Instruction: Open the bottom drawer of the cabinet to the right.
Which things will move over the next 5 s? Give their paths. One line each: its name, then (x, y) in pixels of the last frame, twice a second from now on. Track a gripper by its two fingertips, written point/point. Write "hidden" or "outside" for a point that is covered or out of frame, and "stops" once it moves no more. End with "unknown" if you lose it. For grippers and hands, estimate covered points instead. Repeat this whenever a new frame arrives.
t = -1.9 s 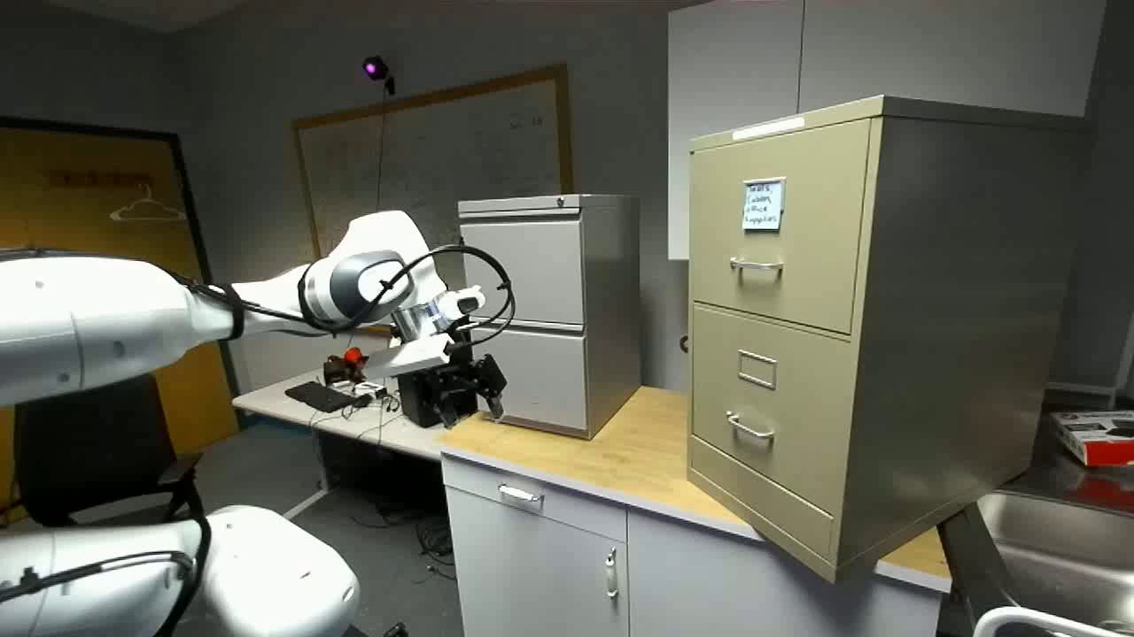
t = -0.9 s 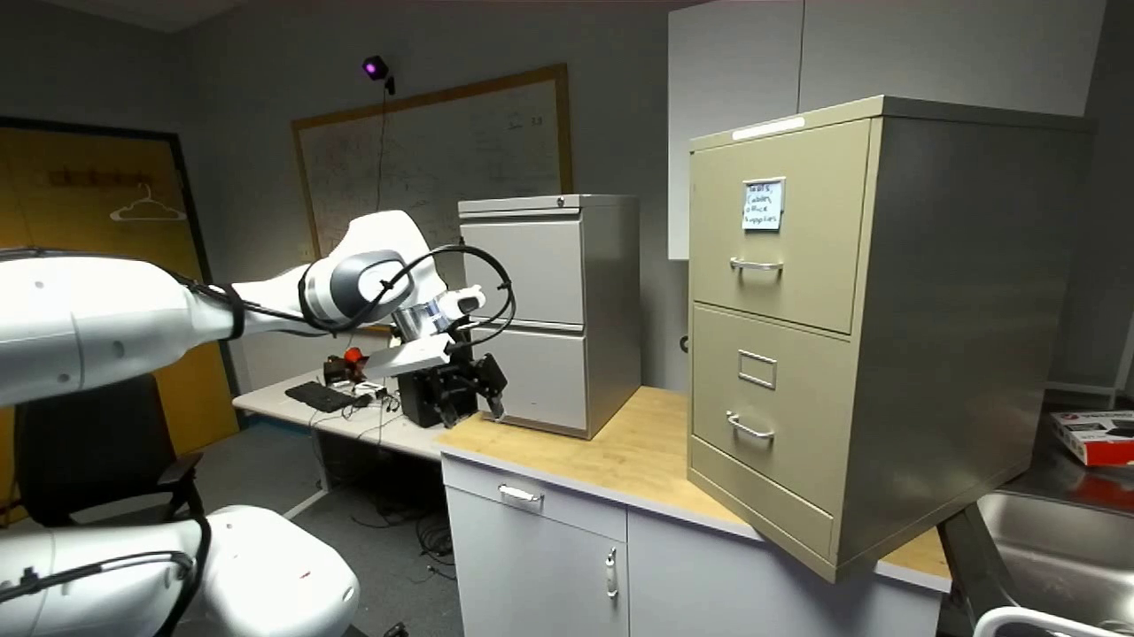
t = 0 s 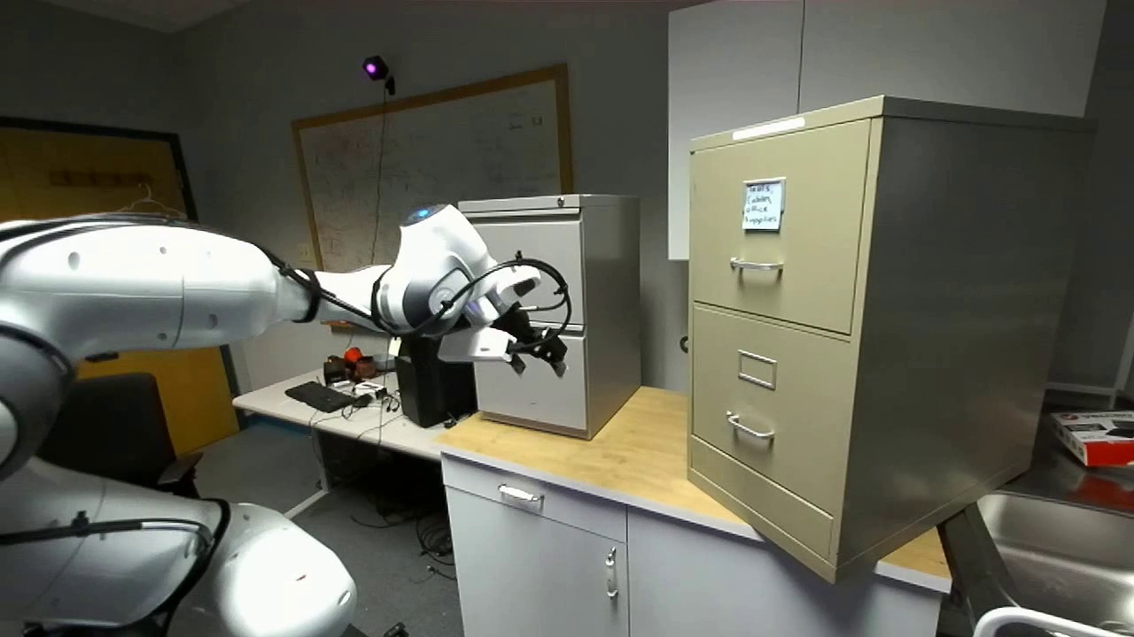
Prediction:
gripper: (563, 371)/(525, 369) (614, 372)/(578, 359) (650, 369)/(618, 347) (665, 387)/(638, 355) (679, 415)/(657, 378) (681, 440)/(665, 399) (706, 460)/(694, 415) (727, 450)/(718, 403) (738, 446)/(730, 399) (750, 451)/(742, 404) (758, 439)/(749, 403)

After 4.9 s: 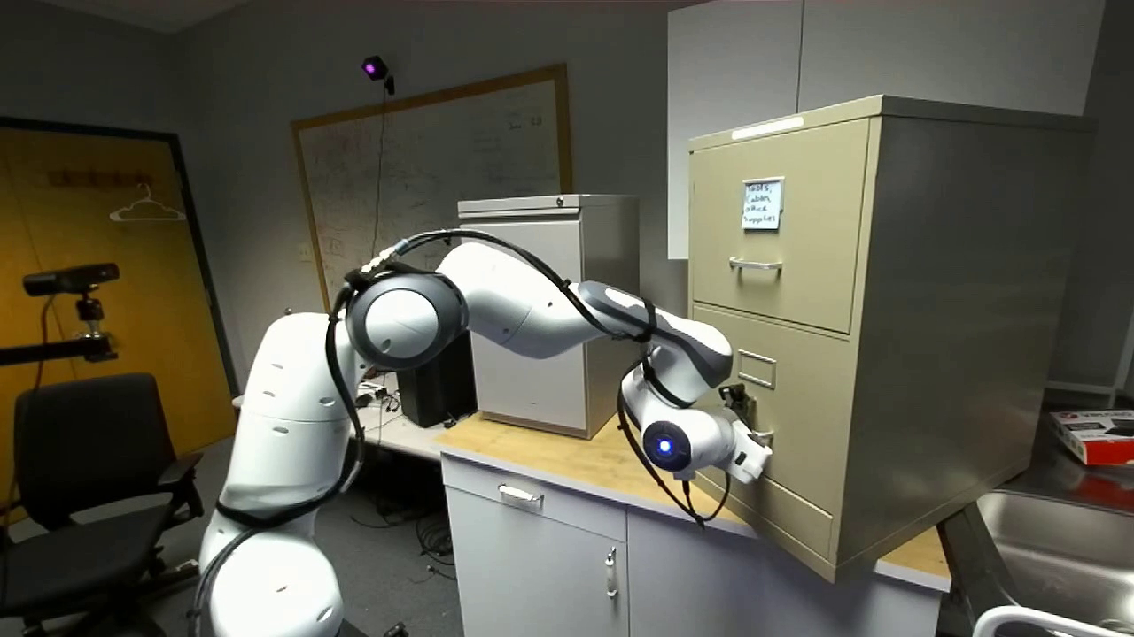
beige metal file drawer: (767, 407) (767, 407) (767, 407) (767, 407) (767, 407) (767, 407) (761, 411) (748, 419) (735, 427) (721, 434) (707, 442)
gripper: (758, 443)/(748, 400) (753, 439)/(749, 422) (748, 428)/(747, 424) (739, 425)/(737, 421) (739, 426)/(737, 422) (738, 425)/(737, 422) (737, 426)/(736, 423) (718, 434)/(717, 430) (684, 446)/(683, 442) (646, 459)/(645, 456) (608, 473)/(607, 469)

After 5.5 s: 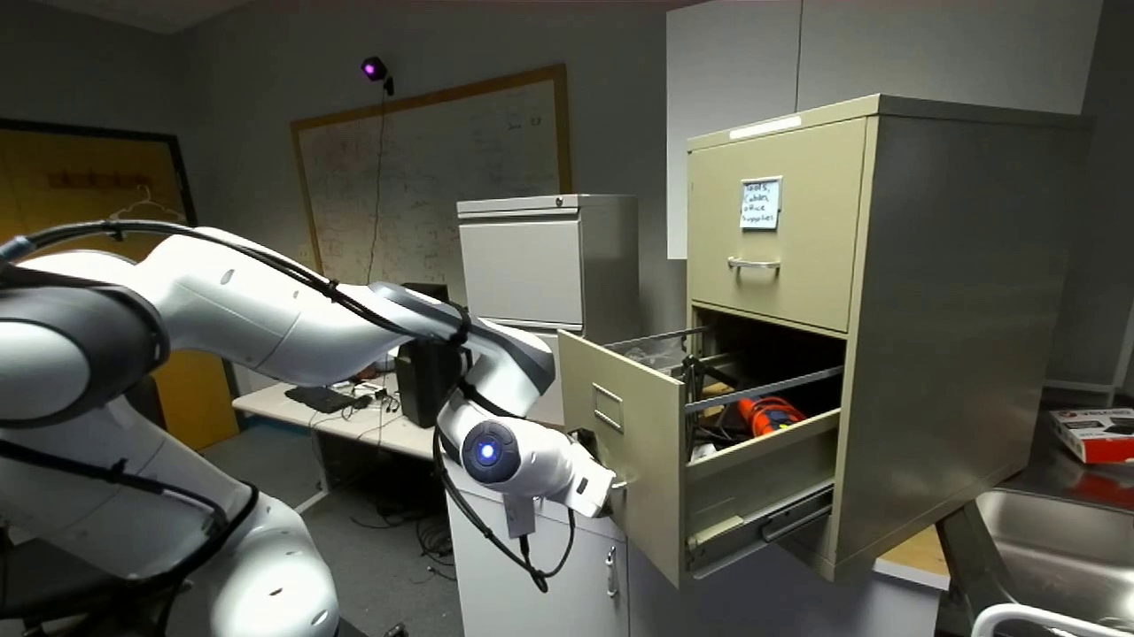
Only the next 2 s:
gripper: (603, 479)/(601, 472) (612, 506)/(603, 469) (607, 520)/(597, 471) (570, 521)/(568, 474) (552, 518)/(554, 470)

